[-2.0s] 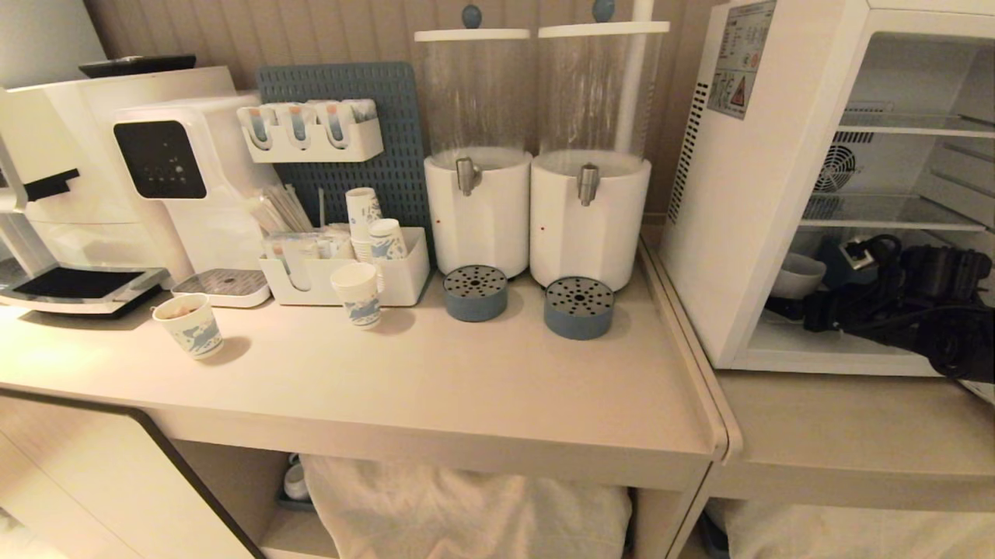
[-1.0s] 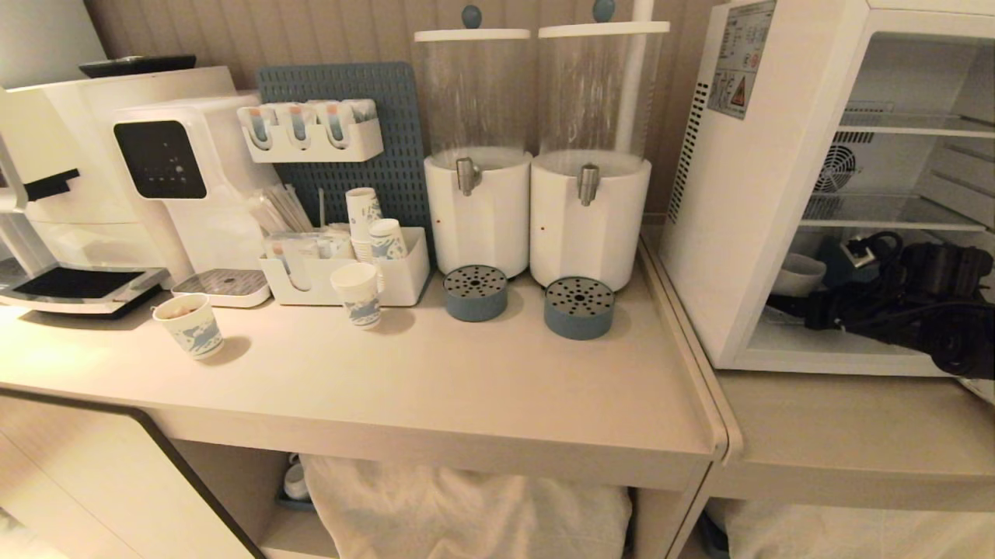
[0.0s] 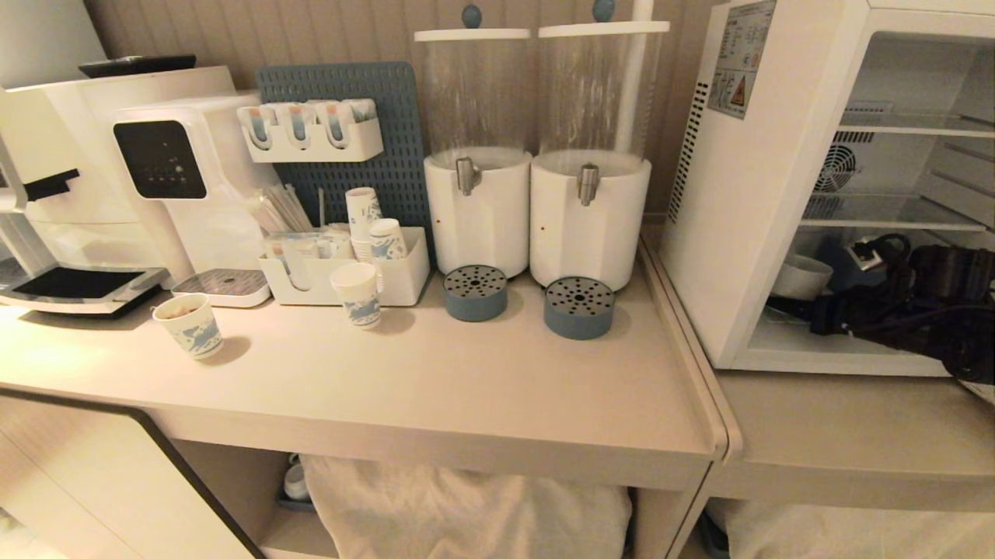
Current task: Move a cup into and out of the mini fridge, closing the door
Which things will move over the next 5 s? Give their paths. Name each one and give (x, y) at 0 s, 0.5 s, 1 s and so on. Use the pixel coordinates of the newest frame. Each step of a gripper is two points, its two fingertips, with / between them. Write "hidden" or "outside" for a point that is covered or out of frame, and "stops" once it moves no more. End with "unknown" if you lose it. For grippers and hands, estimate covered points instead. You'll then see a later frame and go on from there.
white ceramic cup: (801, 283) (813, 287) (836, 304) (897, 318) (954, 338) (990, 377) (993, 415) hidden hidden hidden hidden
robot's right gripper: (765, 302)/(792, 297) (778, 310)/(807, 304) (799, 332)/(829, 323) (839, 348)/(873, 336) (907, 381)/(943, 362) (952, 413)/(983, 383) (970, 463)/(988, 419) outside outside stops

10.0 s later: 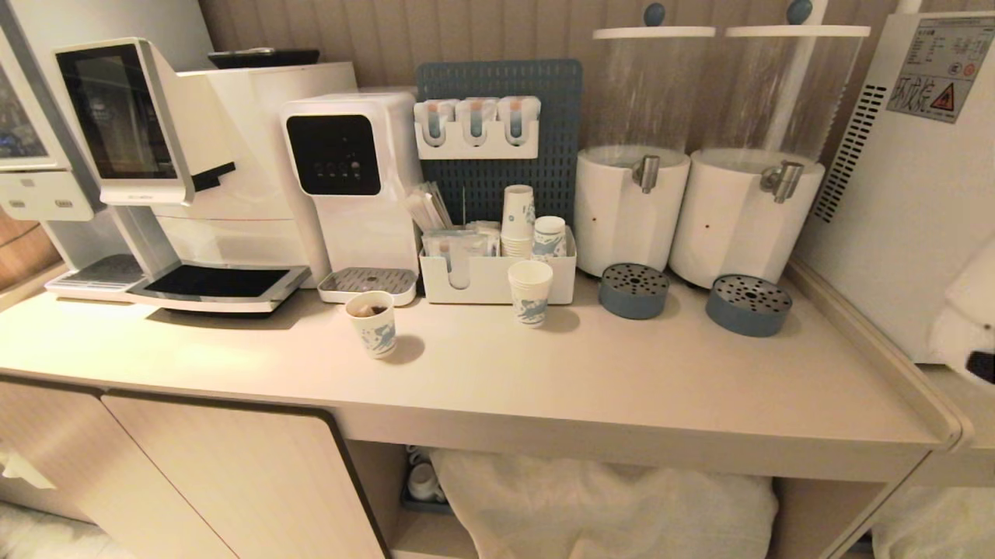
white ceramic cup: (989, 326) (892, 317) (816, 318) (754, 325) (747, 326) stops
robot's right gripper: (957, 363)/(971, 343) (837, 360)/(854, 332) (763, 340)/(791, 320) (725, 350)/(752, 336) (716, 358)/(744, 347) (717, 362)/(747, 353) (717, 365)/(747, 356) (717, 368)/(746, 359) (714, 371)/(748, 360) (714, 375)/(750, 363) (716, 381)/(753, 369)

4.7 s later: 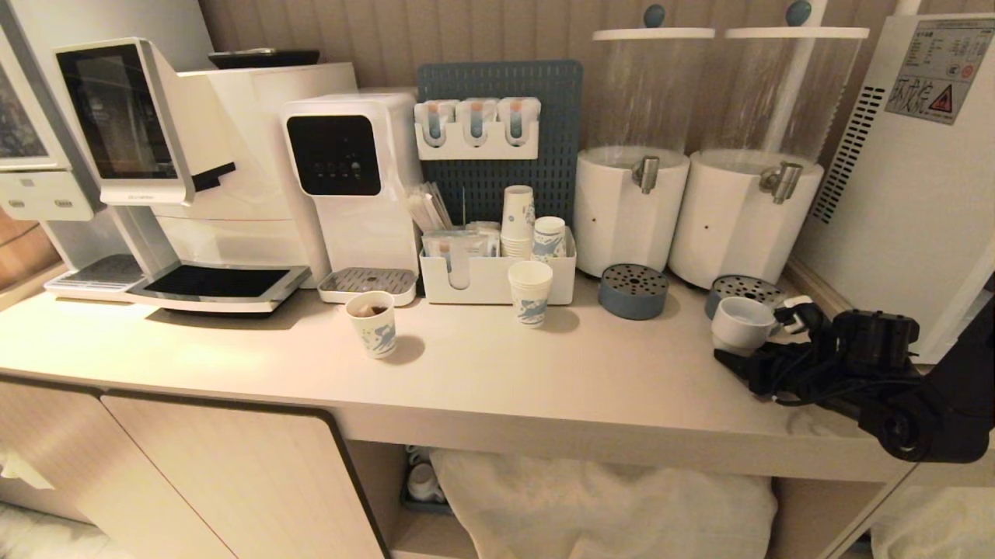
robot's right gripper: (715, 377)/(751, 365) (718, 384)/(755, 372) (723, 390)/(762, 377) (734, 405)/(777, 390) (776, 422)/(815, 405) (869, 428)/(870, 427) outside outside stops

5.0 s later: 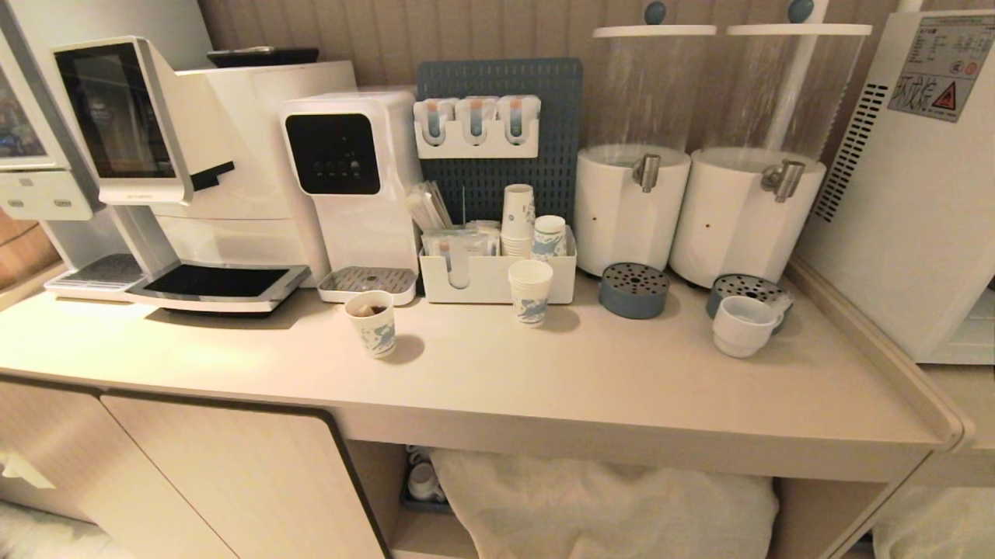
white ceramic cup: (746, 326) (746, 326) (742, 322) (715, 295) (696, 280) (654, 281) (606, 282) (553, 284) (500, 285) (448, 286) (396, 287)
mini fridge glass door: hidden hidden hidden hidden hidden (990, 314) (986, 306) (979, 292) (959, 280) (928, 272) (885, 270)

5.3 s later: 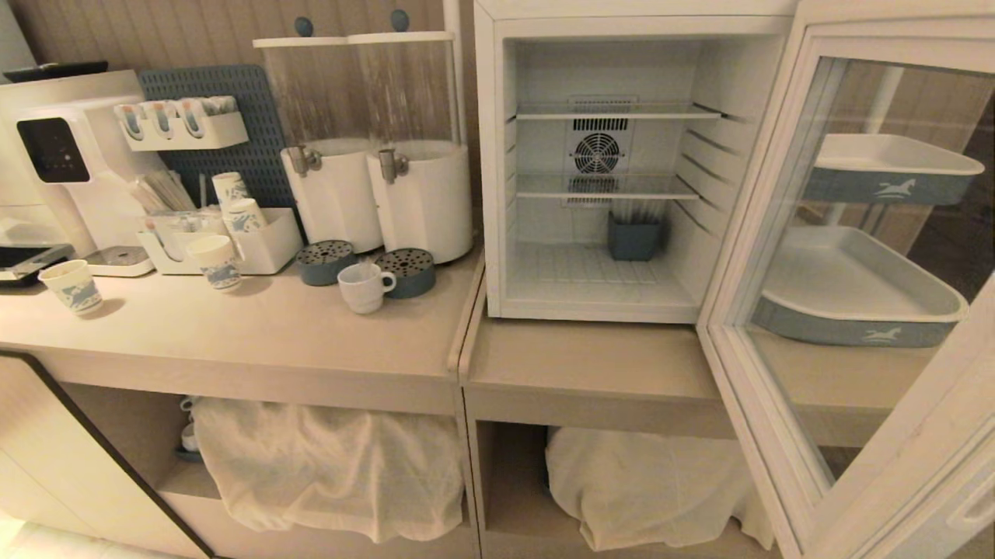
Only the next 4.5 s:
mini fridge glass door: (858, 269) (855, 270) (855, 270) (855, 270) (849, 269) (807, 261) (765, 253) (675, 208) (636, 176) (641, 167)
robot's right gripper: outside outside outside outside outside (963, 254)/(963, 254) (803, 194)/(803, 195) (682, 192)/(683, 192) (643, 197)/(645, 197) (656, 219)/(657, 220)

